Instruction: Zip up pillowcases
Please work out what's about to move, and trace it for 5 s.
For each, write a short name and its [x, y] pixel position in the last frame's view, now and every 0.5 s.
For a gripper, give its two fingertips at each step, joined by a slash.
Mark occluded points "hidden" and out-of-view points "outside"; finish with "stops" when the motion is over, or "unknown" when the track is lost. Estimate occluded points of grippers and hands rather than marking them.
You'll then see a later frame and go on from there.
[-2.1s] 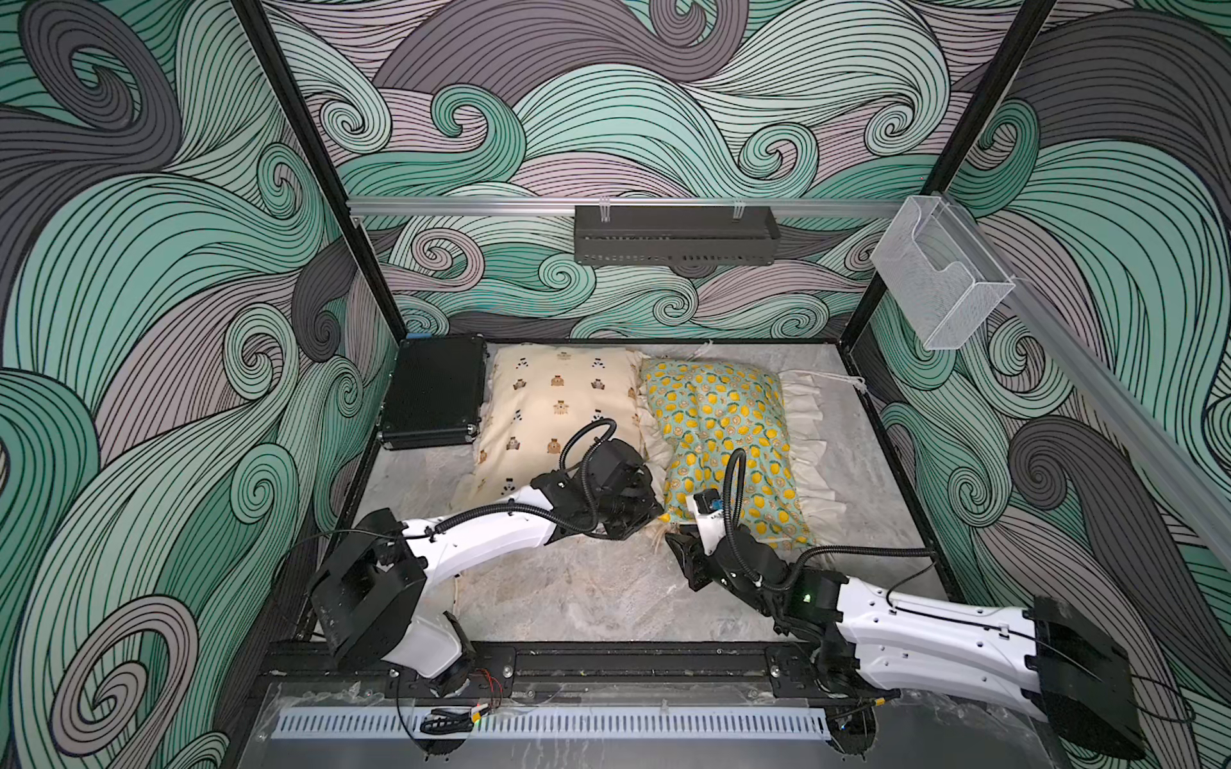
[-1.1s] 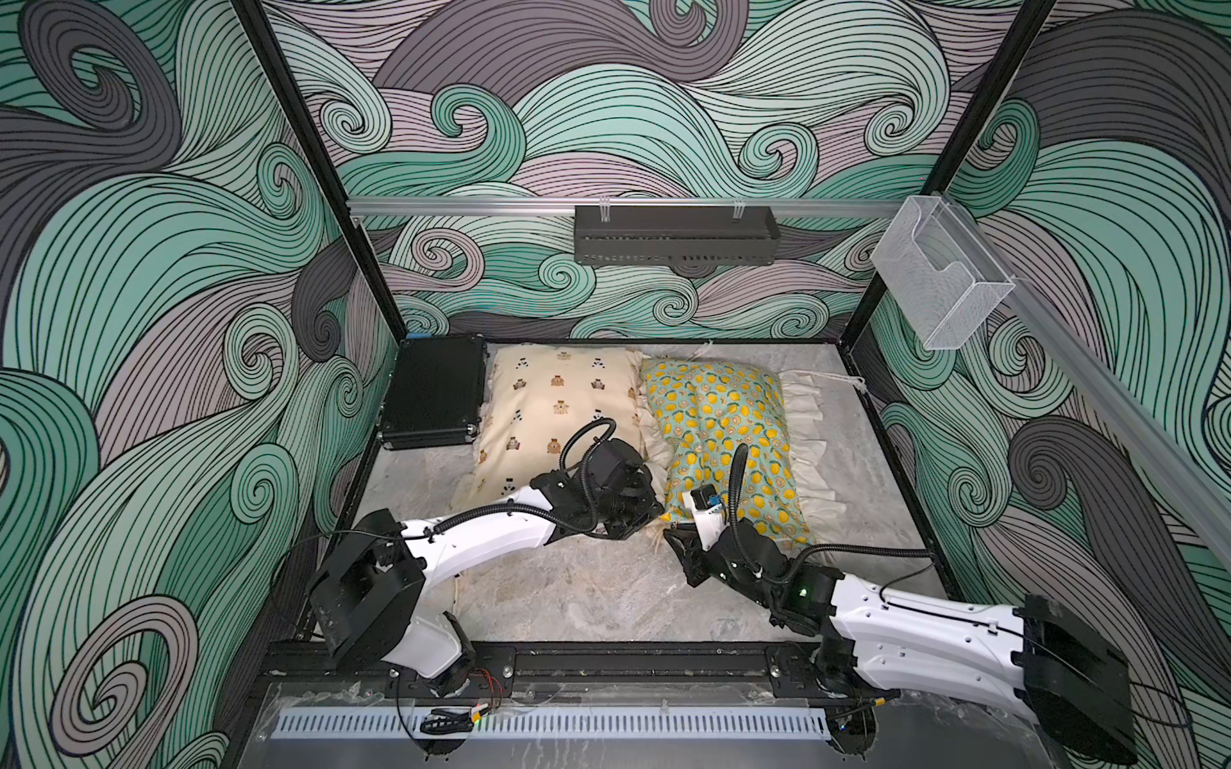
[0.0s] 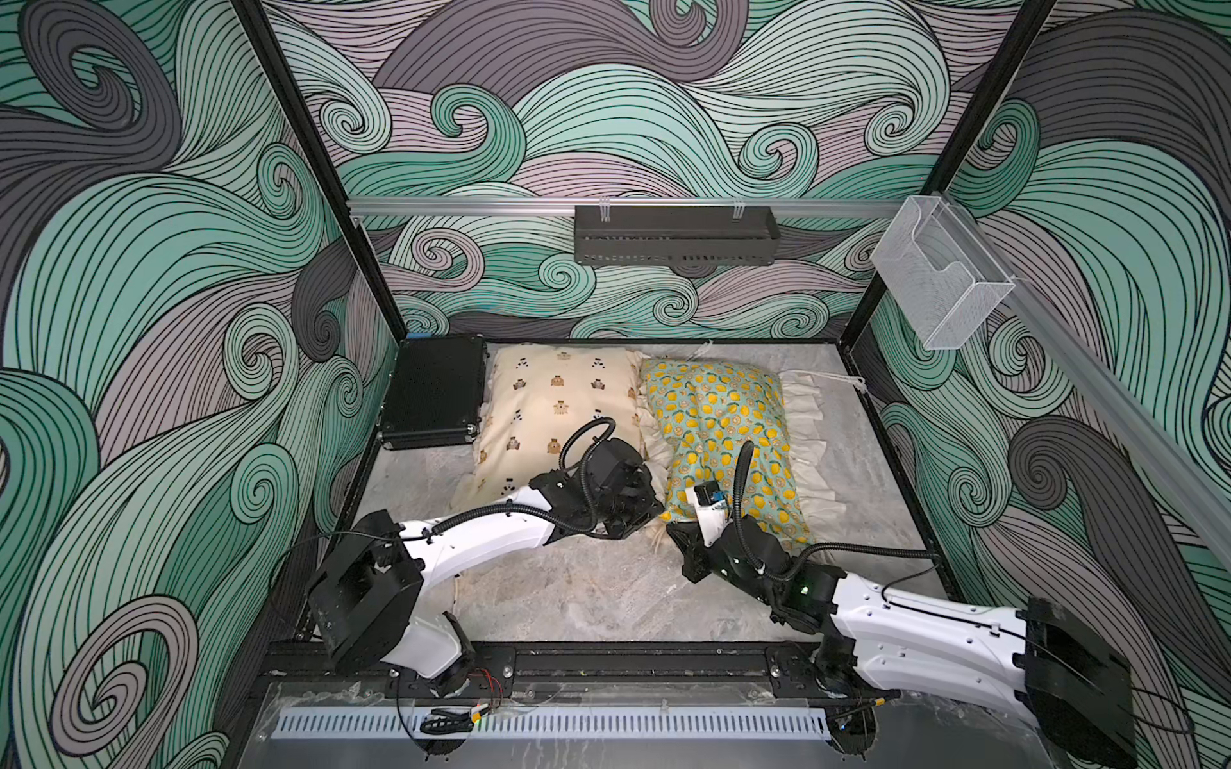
lemon-print pillow: [733, 448] [733, 448] [730, 448] [727, 448] [723, 447] [719, 446] [716, 446] [714, 446] [710, 448] stops
robot's left gripper: [660, 511]/[662, 510] [655, 506]/[657, 505] [648, 501]/[650, 500] [639, 495]/[641, 494] [629, 485]/[630, 484] [616, 484]/[618, 483] [607, 483]/[609, 482] [598, 477]/[600, 476] [589, 473]/[591, 472] stops
robot's right gripper: [668, 528]/[669, 528] [670, 534]/[671, 534] [675, 539]/[677, 538] [684, 541]/[685, 541] [699, 548]/[701, 548] [710, 552]/[712, 552] [717, 555]/[719, 555] [722, 560]/[723, 560] [728, 563]/[729, 563] [735, 570]/[737, 570] [731, 564]/[741, 566]

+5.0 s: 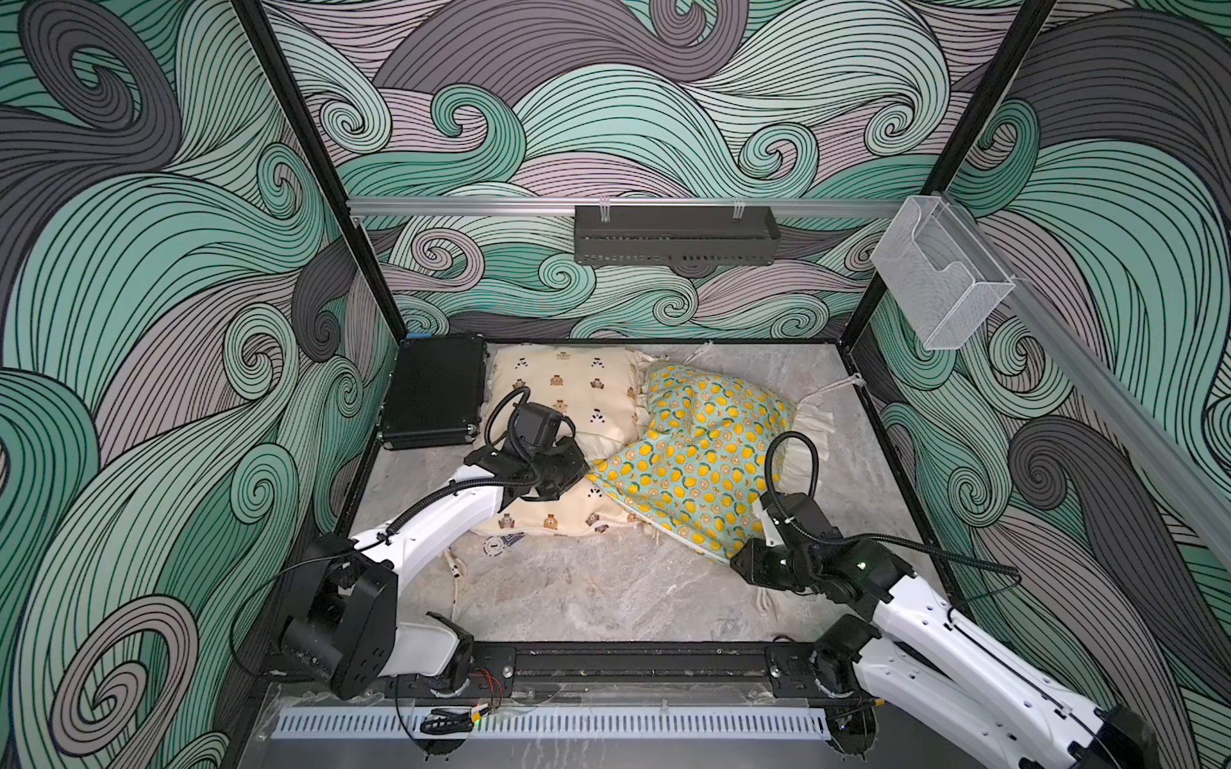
lemon-print pillow: [704, 454] [706, 458] [718, 460] [731, 462] [741, 464] [741, 465] [743, 463] [757, 455] [770, 446] stops
robot's left gripper: [584, 469]/[586, 468] [590, 471]/[592, 470] [618, 486]/[620, 486] [686, 504]/[688, 503] [670, 506]/[695, 503] [581, 471]/[624, 468] [529, 470]/[576, 460] [510, 472]/[556, 457] [494, 468]/[541, 448] [413, 455]/[462, 434] [431, 455]/[478, 444]
robot's right gripper: [731, 564]/[741, 566] [714, 553]/[737, 560] [727, 529]/[752, 538] [769, 498]/[791, 516] [761, 454]/[791, 476] [660, 465]/[694, 471] [669, 454]/[705, 459] [704, 434]/[740, 441] [726, 418]/[766, 427] [778, 435]/[828, 444] [770, 449]/[817, 454]

